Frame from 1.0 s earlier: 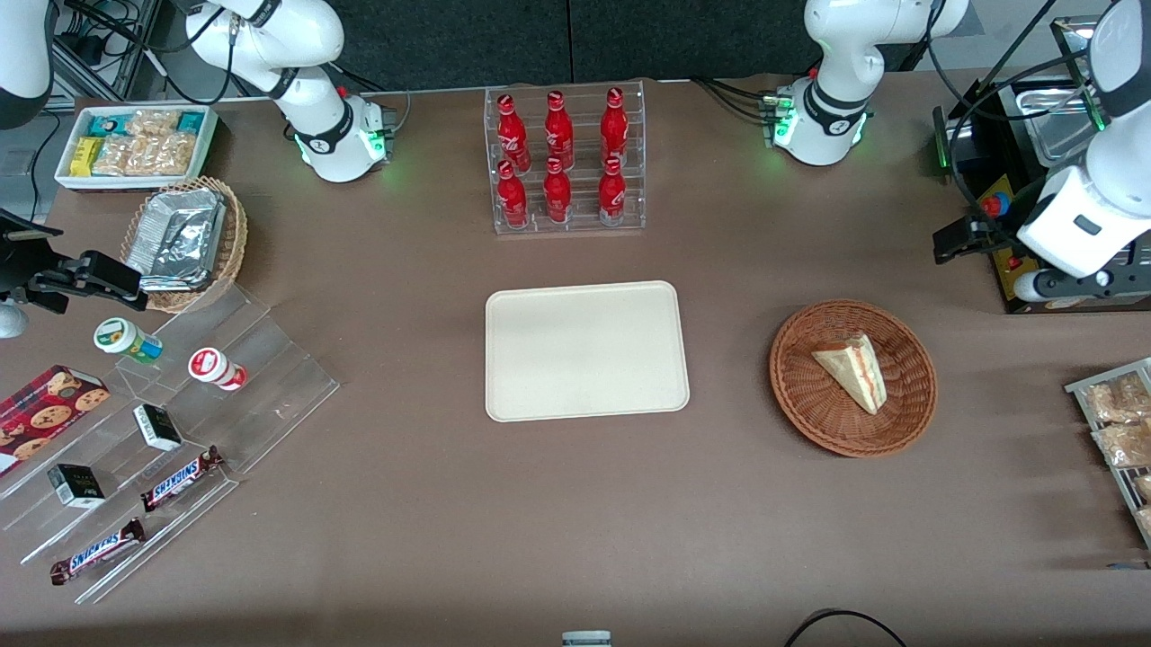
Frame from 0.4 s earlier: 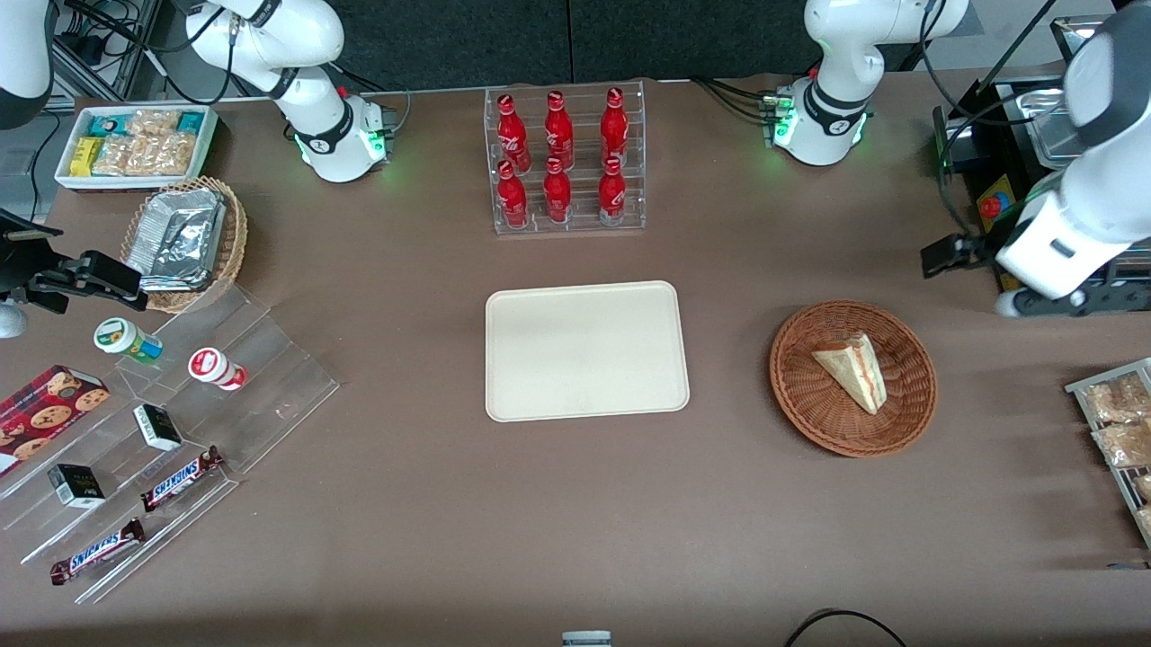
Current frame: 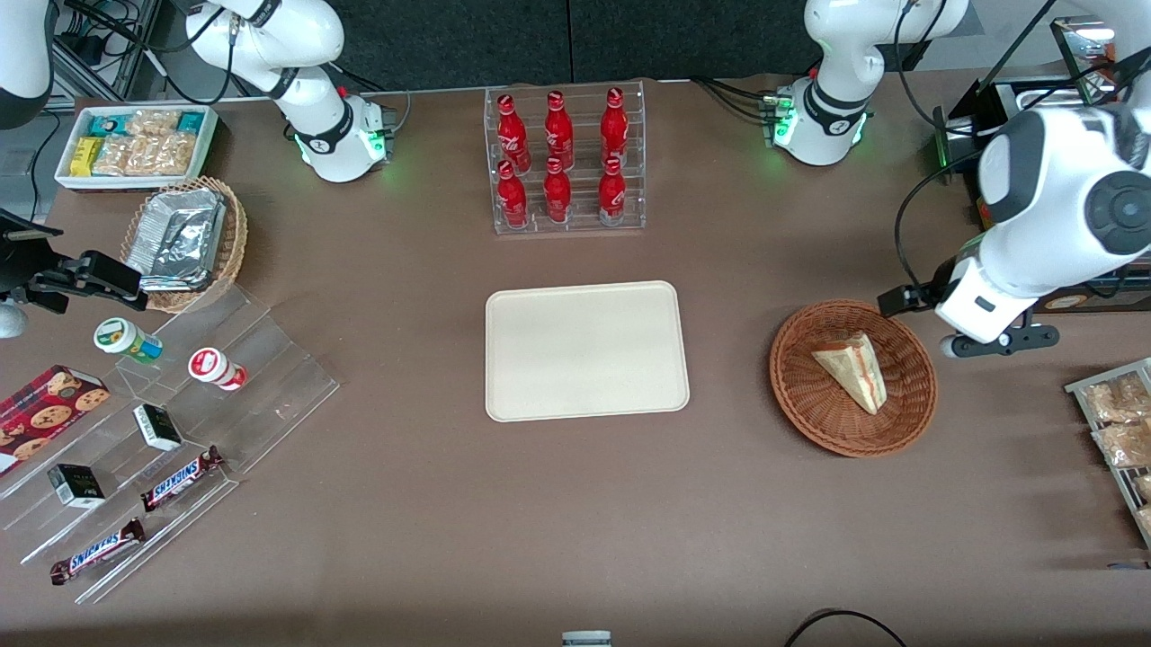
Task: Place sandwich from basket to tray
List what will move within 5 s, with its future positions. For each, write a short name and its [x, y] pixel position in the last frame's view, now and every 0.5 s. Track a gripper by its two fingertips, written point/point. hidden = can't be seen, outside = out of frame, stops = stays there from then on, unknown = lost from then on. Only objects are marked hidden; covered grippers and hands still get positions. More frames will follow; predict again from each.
triangular sandwich: [854, 370] [854, 370] [854, 370] [854, 370] [856, 370] [859, 369] [810, 375] [714, 366] [636, 360] [604, 353] [599, 350]
gripper: [886, 312]/[945, 304] [873, 345]/[920, 321] [860, 367]/[896, 336] [844, 370]/[880, 341] [843, 360]/[859, 346] [854, 355]/[864, 346] [808, 356]/[816, 352] [706, 336]/[714, 333] [627, 336]/[635, 335] [595, 330]/[603, 329] [593, 332]/[602, 330]

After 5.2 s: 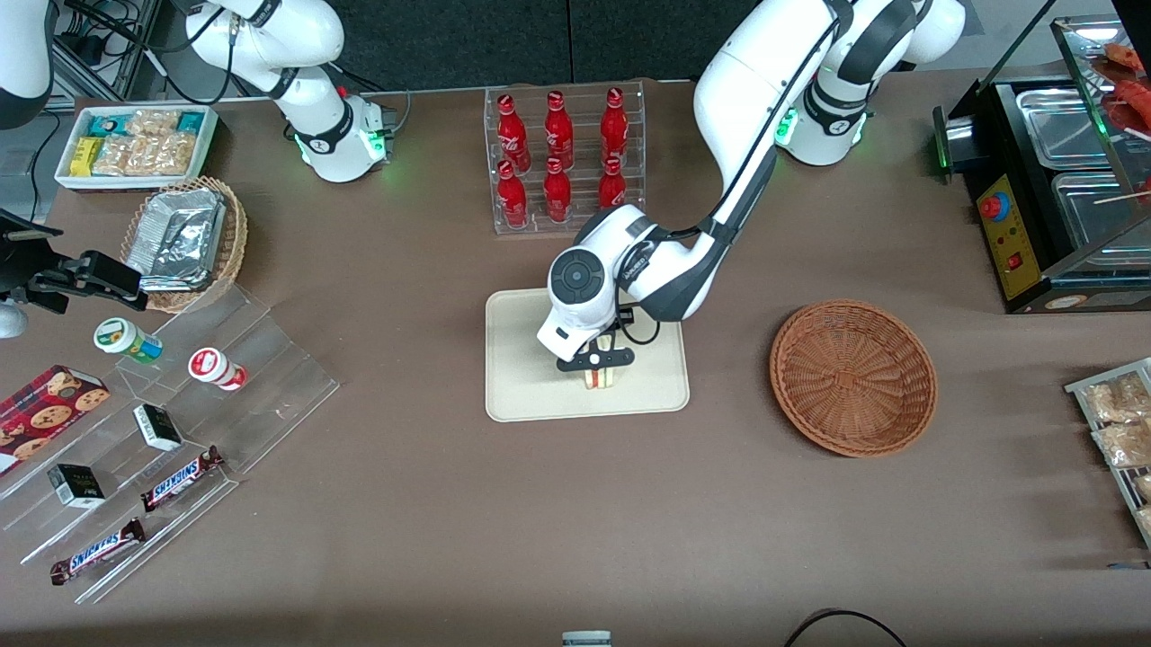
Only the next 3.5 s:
gripper: [588, 332]/[605, 330] [571, 333]/[617, 328] [568, 339]/[616, 333] [600, 347]/[651, 342] [679, 378]/[734, 371] [768, 373]/[827, 370] [833, 333]/[895, 332] [888, 275]/[954, 274]

